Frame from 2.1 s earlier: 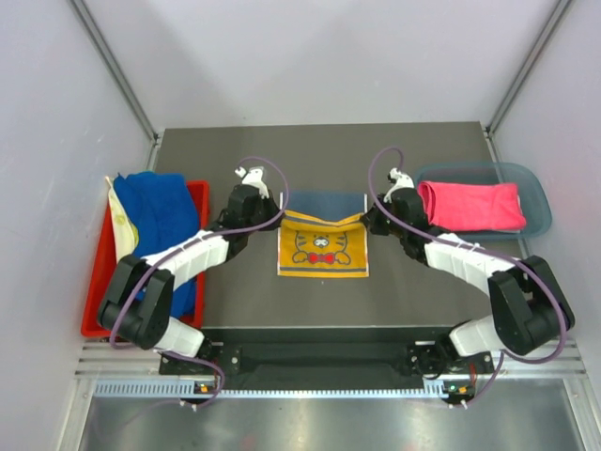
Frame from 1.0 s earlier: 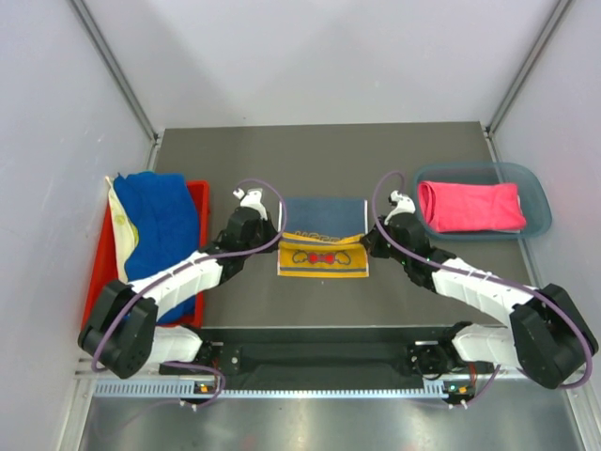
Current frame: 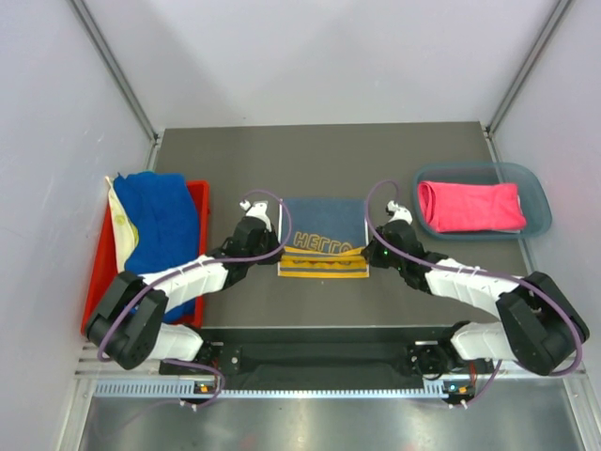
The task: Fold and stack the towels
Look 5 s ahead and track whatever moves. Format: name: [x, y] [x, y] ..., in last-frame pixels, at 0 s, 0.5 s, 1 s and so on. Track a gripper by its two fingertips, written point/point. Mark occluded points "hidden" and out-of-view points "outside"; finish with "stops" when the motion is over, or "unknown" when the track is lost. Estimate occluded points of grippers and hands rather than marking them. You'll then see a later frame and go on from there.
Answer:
robot's left gripper: [282, 250]/[283, 250] [277, 245]/[285, 245] [282, 238]/[288, 237] [293, 211]/[299, 211] [298, 206]/[302, 205] [294, 204]/[297, 203] [288, 200]/[294, 199] [278, 196]/[287, 195] [277, 198]/[287, 198] [277, 202]/[286, 202] [282, 200]/[288, 200]
robot's right gripper: [363, 252]/[364, 252] [362, 247]/[370, 248] [359, 241]/[368, 242] [336, 211]/[341, 212] [320, 207]/[322, 208] [341, 201]/[342, 201] [361, 198]/[363, 198] [366, 190]/[372, 191] [363, 200]/[371, 201] stops

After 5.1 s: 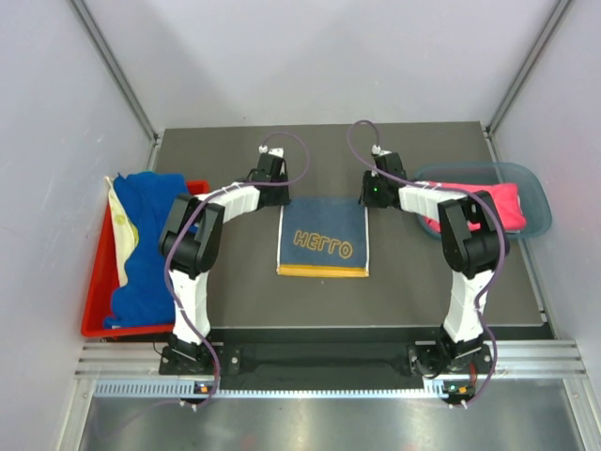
grey-blue and yellow printed towel: [323, 238] [323, 235] [321, 217] [321, 223] [321, 231] [320, 233] stops
robot's left gripper: [283, 200]/[288, 200] [286, 198]/[286, 198] [285, 176]/[285, 176] [282, 188]/[282, 188] [278, 210]/[278, 210] [278, 220]/[278, 220] [277, 225]/[277, 225] [270, 229]/[278, 227] [276, 221]/[283, 220] [280, 243]/[285, 242] [280, 243]/[284, 243]
robot's right gripper: [360, 203]/[366, 204] [361, 201]/[362, 201] [363, 183]/[363, 183] [365, 191]/[366, 191] [362, 218]/[362, 218] [364, 226]/[364, 226] [363, 232]/[363, 232] [363, 235]/[370, 237] [361, 228]/[369, 230] [362, 244]/[367, 245] [363, 250]/[365, 250]

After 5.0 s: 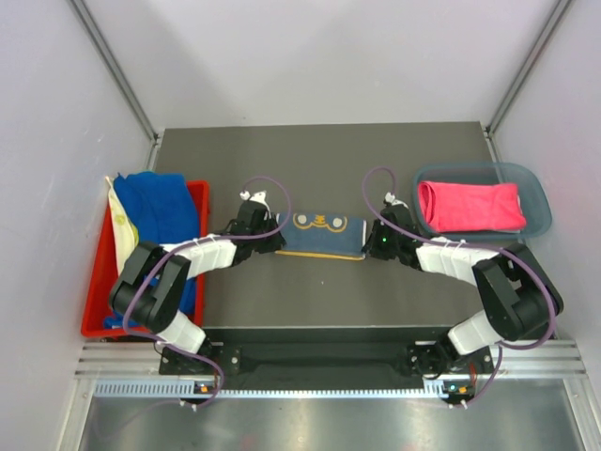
grey-blue and yellow printed towel: [320, 236] [319, 237] [320, 237] [324, 236] [327, 235] [348, 228] [400, 210] [426, 202] [442, 197] [465, 200] [478, 205]
robot's left gripper: [279, 243]/[284, 242] [290, 218]/[296, 217] [323, 244]/[329, 245] [326, 250]/[331, 250] [325, 249]/[329, 249] [301, 212]/[307, 212] [276, 252]/[281, 252] [257, 249]/[263, 250] [246, 253]/[255, 255] stops
robot's right gripper: [363, 250]/[365, 250] [362, 246]/[373, 248] [359, 238]/[370, 240] [353, 238]/[366, 241] [355, 239]/[357, 239] [378, 224]/[379, 224] [430, 192]/[430, 192] [473, 184]/[474, 184] [488, 185]/[489, 185] [504, 185]/[505, 185] [487, 192]/[512, 193]

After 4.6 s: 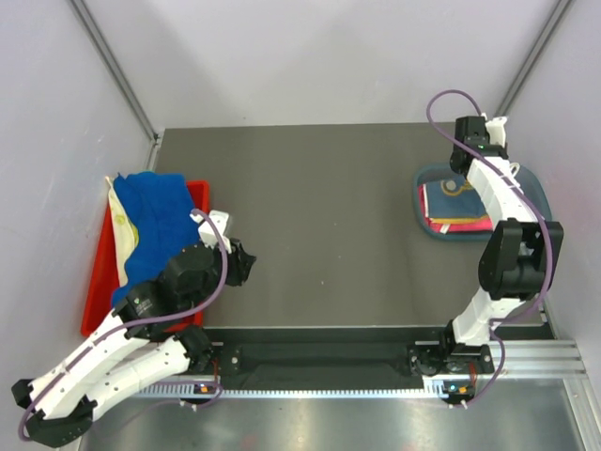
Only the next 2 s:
grey-blue and yellow printed towel: [470, 201] [481, 206] stops
robot's left gripper: [245, 254]/[255, 257] [244, 255]/[255, 257] [245, 255]/[255, 257] [242, 254]/[253, 257] [232, 252]/[245, 254]
robot's right gripper: [507, 184]/[508, 184] [482, 191]/[513, 193] [463, 179]/[499, 189] [377, 203]/[412, 206] [371, 221]/[403, 222]

